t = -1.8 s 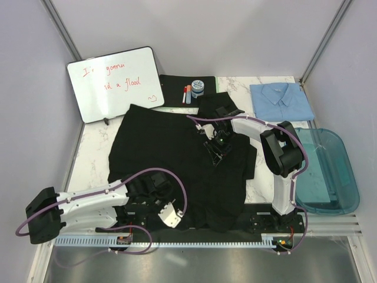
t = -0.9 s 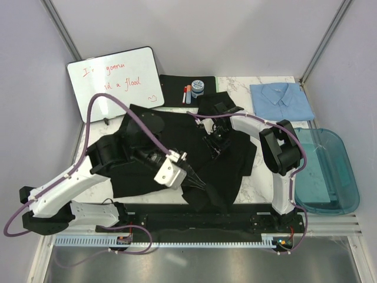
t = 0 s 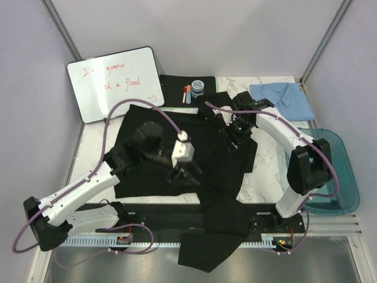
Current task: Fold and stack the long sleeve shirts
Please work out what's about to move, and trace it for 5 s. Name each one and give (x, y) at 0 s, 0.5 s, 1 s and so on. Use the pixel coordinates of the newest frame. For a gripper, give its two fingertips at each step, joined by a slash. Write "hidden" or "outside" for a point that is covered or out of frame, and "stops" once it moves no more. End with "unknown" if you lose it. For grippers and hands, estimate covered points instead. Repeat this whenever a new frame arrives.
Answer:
black long sleeve shirt: (194, 169) (194, 169) (195, 169) (196, 170) (196, 170) (196, 170) (196, 172) (197, 176) stops
robot's left gripper: (202, 174)/(200, 184) (166, 155)/(168, 162) (143, 170)/(146, 175) (139, 171)/(143, 175) (134, 167)/(137, 172) (136, 161)/(139, 167) (135, 168)/(139, 173) (140, 143)/(145, 151) (139, 121)/(146, 128) (140, 124)/(146, 130) (137, 122)/(144, 127)
robot's right gripper: (230, 151)/(236, 144) (240, 177)/(243, 173) (248, 168)/(253, 160) (246, 187)/(248, 180) (256, 196)/(257, 186) (237, 165)/(240, 153) (246, 173)/(249, 162) (238, 139)/(244, 129) (215, 121)/(224, 111) (206, 117)/(206, 117) (202, 95)/(205, 92)

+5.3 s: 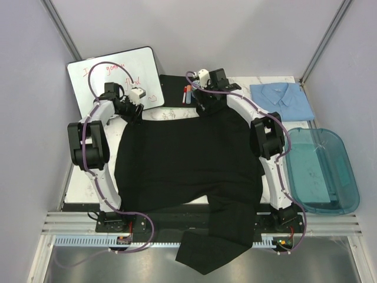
robot's left gripper: (136, 118)/(143, 123) (133, 116)/(139, 121) (132, 117)/(138, 122) (131, 115)/(137, 121) (132, 117)/(136, 120) (133, 119)/(133, 119) (133, 117)/(133, 117) (130, 116)/(134, 121) (129, 113)/(135, 119) (131, 117)/(135, 121) (135, 120)/(135, 120)
robot's right gripper: (200, 106)/(211, 98) (235, 95)/(245, 92) (230, 108)/(239, 106) (237, 108)/(237, 108) (235, 108)/(235, 108) (240, 103)/(240, 103) (235, 105)/(243, 105) (233, 111)/(240, 111) (234, 108)/(234, 108) stops

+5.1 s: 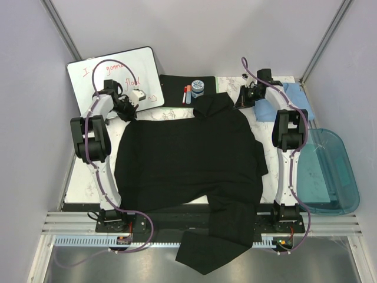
black long sleeve shirt: (197, 176) (197, 177) (197, 182) stops
robot's left gripper: (134, 120)/(134, 120) (128, 121)/(128, 121) (127, 133)/(127, 133) (127, 149)/(128, 150) (126, 133)/(130, 143) (156, 129)/(161, 138) (195, 124)/(201, 135) (206, 125)/(214, 135) (209, 123)/(210, 124) (219, 117)/(219, 117) (218, 156)/(218, 156)
robot's right gripper: (234, 108)/(234, 108) (239, 105)/(239, 105) (243, 124)/(243, 124) (244, 141)/(246, 141) (241, 131)/(248, 130) (242, 139)/(245, 139) (240, 144)/(244, 143) (240, 144)/(244, 143) (240, 143)/(244, 143) (242, 137)/(249, 136) (258, 117)/(264, 116)

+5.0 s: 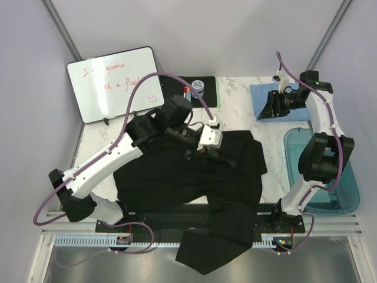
robot's left gripper: (218, 157)/(218, 157) (219, 190)/(219, 190) (204, 144)/(204, 144) (163, 143)/(163, 143) (174, 150)/(174, 150) (177, 154)/(177, 154) (180, 157)/(180, 157) (168, 149)/(169, 154) (139, 143)/(141, 153) (134, 144)/(135, 150) (132, 148)/(132, 148)
robot's right gripper: (258, 117)/(264, 116) (229, 132)/(234, 130) (222, 143)/(228, 140) (229, 145)/(235, 142) (216, 135)/(222, 126) (203, 158)/(199, 138) (192, 159)/(189, 149) (192, 154)/(192, 154) (204, 143)/(204, 143) (207, 141)/(207, 141) (208, 140)/(208, 140)

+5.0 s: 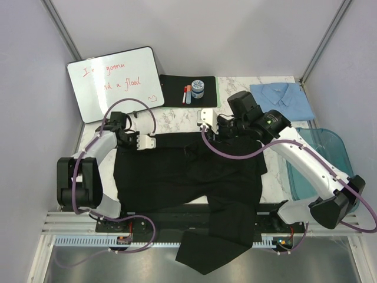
robot's left gripper: (132, 148)/(132, 148) (132, 151)/(132, 154) (149, 122)/(156, 145) (180, 150)/(183, 170) (186, 153)/(187, 154) (181, 172)/(181, 172) (176, 141)/(176, 141) (155, 144)/(155, 144) (152, 146)/(152, 146) (138, 150)/(144, 154) (133, 149)/(141, 153)
robot's right gripper: (208, 139)/(208, 139) (209, 139)/(209, 139) (200, 142)/(200, 142) (194, 143)/(194, 143) (192, 144)/(192, 144) (212, 135)/(215, 121) (219, 140)/(220, 138) (225, 143)/(226, 142) (228, 145)/(229, 143) (228, 142)/(230, 140) (233, 140)/(236, 138)

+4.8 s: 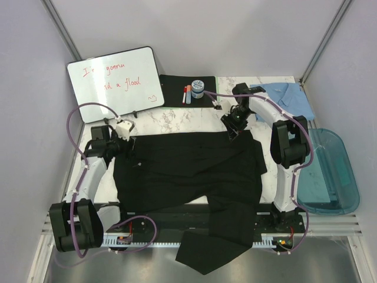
black long sleeve shirt: (196, 186) (196, 182) (197, 175) (199, 169) stops
robot's left gripper: (126, 148)/(136, 153) (136, 159)/(142, 162) (137, 139)/(143, 141) (136, 143)/(146, 153) (136, 173)/(144, 185) (129, 174)/(138, 187) (127, 177)/(132, 189) (127, 181)/(130, 193) (134, 188)/(134, 197) (132, 191)/(132, 192) (131, 189)/(131, 189)
robot's right gripper: (231, 140)/(233, 138) (232, 151)/(234, 149) (230, 132)/(233, 129) (242, 150)/(246, 141) (248, 196)/(247, 186) (245, 206)/(244, 196) (244, 194)/(244, 194) (241, 186)/(241, 186) (242, 198)/(242, 182) (246, 197)/(247, 189) (247, 188)/(247, 188)

